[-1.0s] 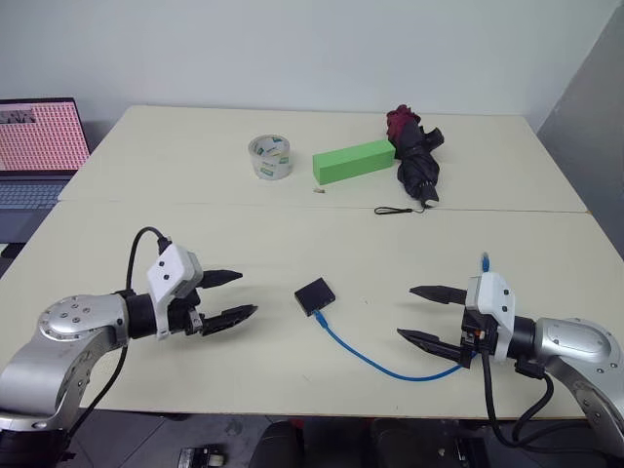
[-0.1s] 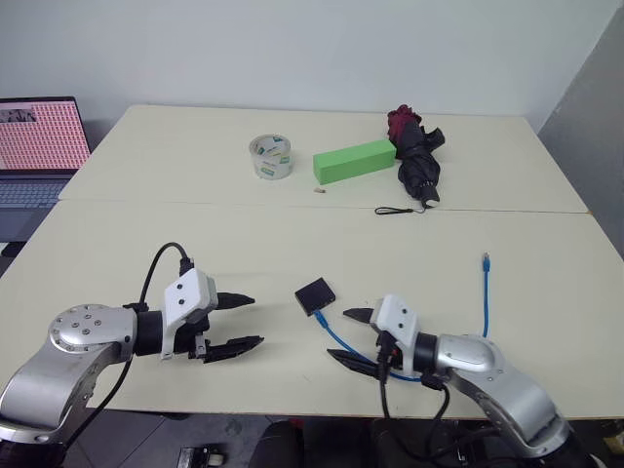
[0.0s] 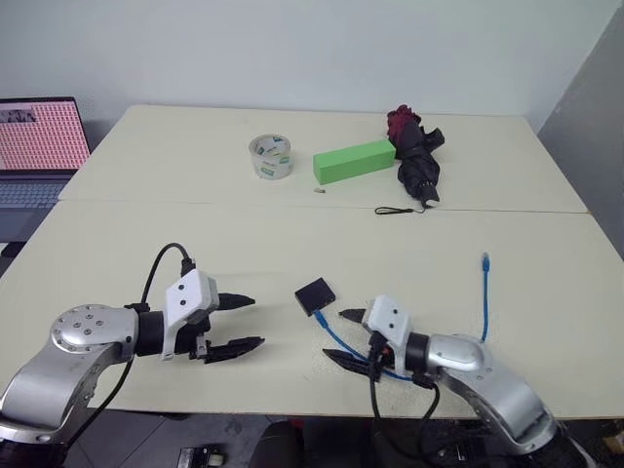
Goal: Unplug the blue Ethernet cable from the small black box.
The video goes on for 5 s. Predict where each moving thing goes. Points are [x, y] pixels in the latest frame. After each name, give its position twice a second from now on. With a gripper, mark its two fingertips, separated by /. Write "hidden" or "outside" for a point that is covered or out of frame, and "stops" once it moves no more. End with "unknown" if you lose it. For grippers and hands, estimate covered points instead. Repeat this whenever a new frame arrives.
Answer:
small black box: [315, 296] [311, 293] [319, 280] [313, 292] [310, 288] [308, 289] [312, 295] [317, 295] [319, 295] [320, 305] [293, 303]
blue Ethernet cable: [417, 337] [417, 335] [441, 318] [447, 310] [445, 306] [445, 304] [448, 309] [450, 311] [451, 312] [451, 316] [461, 297]
left gripper: [256, 301]/[265, 339] [259, 299]/[268, 338] [275, 284]/[289, 309] [306, 276]/[316, 297] [310, 280]/[315, 293] [310, 286]/[313, 295] [315, 290]/[315, 301] [320, 290]/[320, 302] [322, 290]/[322, 302] [321, 299]/[320, 312] [297, 297]/[296, 311]
right gripper: [338, 313]/[322, 350] [326, 306]/[318, 316] [339, 290]/[336, 297] [336, 291]/[338, 300] [334, 286]/[337, 297] [344, 285]/[346, 312] [342, 288]/[339, 313] [337, 293]/[334, 314] [337, 301]/[336, 310] [338, 311]/[336, 320] [361, 261]/[360, 268]

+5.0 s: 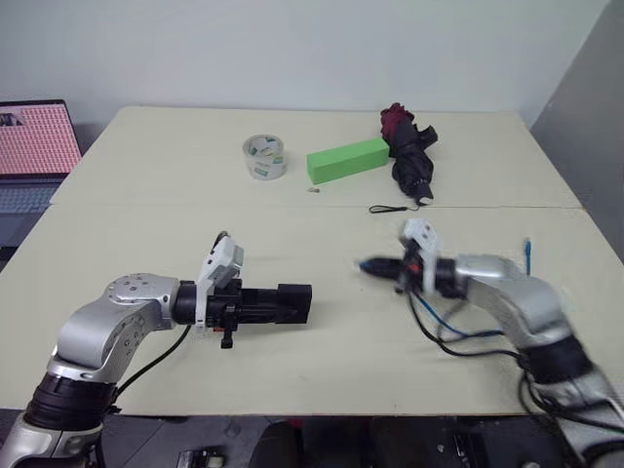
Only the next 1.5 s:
small black box: [293, 303] [277, 278] [260, 252] [246, 233]
blue Ethernet cable: [461, 297] [466, 292] [470, 288] [474, 284]
left gripper: [297, 297]/[296, 311] [279, 273]/[282, 285] [260, 248]/[268, 259] [244, 228]/[256, 239]
right gripper: [361, 261]/[360, 268] [357, 254]/[352, 270] [354, 246]/[344, 271] [351, 240]/[338, 272]

